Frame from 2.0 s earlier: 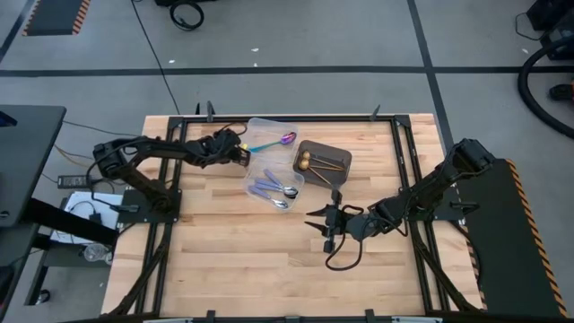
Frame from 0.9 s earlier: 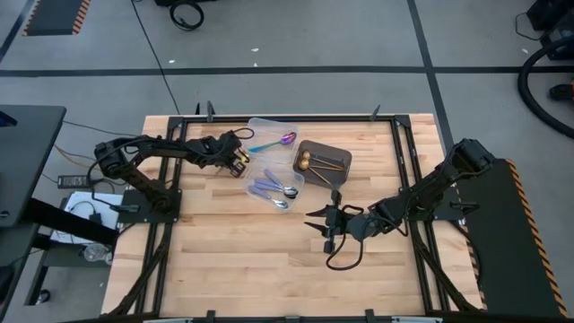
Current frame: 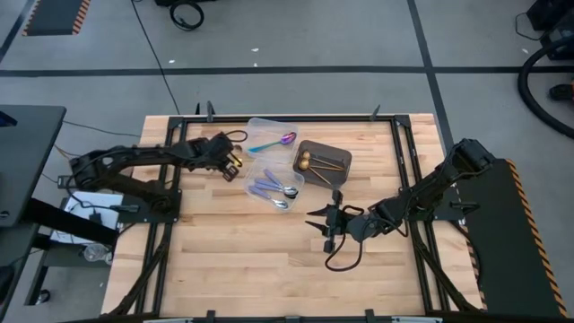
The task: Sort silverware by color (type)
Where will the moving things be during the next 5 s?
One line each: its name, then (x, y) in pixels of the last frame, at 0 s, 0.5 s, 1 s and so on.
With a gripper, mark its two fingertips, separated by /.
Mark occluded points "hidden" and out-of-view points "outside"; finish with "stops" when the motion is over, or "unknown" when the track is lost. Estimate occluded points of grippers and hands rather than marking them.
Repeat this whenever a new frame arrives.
gold spoon: (235, 161) (239, 144) (265, 152) (265, 161) (272, 164) (278, 166) (282, 163) (287, 161) (293, 158) (305, 150) (317, 154)
robot's left gripper: (227, 159)/(227, 160) (235, 147)/(236, 148) (262, 152)/(262, 153) (264, 158)/(264, 159) (275, 161)/(275, 163) (284, 163)/(284, 164) (287, 165)/(287, 166) (290, 160)/(290, 169) (290, 162)/(290, 173) (282, 177)/(282, 186) (277, 179)/(278, 189)
robot's right gripper: (306, 221)/(307, 214) (306, 221)/(308, 214) (298, 201)/(300, 195) (287, 182)/(289, 175) (282, 174)/(284, 167) (280, 174)/(283, 162) (282, 168)/(283, 163) (283, 168)/(284, 167) (300, 162)/(300, 161) (317, 162)/(317, 161) (328, 175)/(329, 174)

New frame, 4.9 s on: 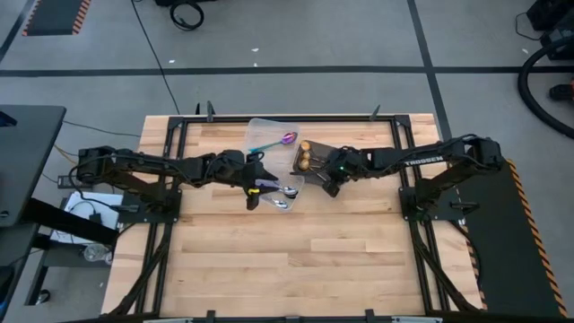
gold spoon: (315, 153) (321, 157) (322, 161) stops
robot's left gripper: (278, 180)/(278, 189) (276, 176)/(276, 186) (264, 168)/(265, 179) (248, 162)/(249, 172) (232, 160)/(233, 168) (227, 162)/(229, 170) (226, 167)/(227, 172) stops
robot's right gripper: (327, 173)/(327, 172) (331, 179)/(332, 178) (329, 179)/(332, 174) (320, 167)/(323, 162) (335, 161)/(338, 156) (352, 155)/(354, 150) (358, 154)/(359, 150) stops

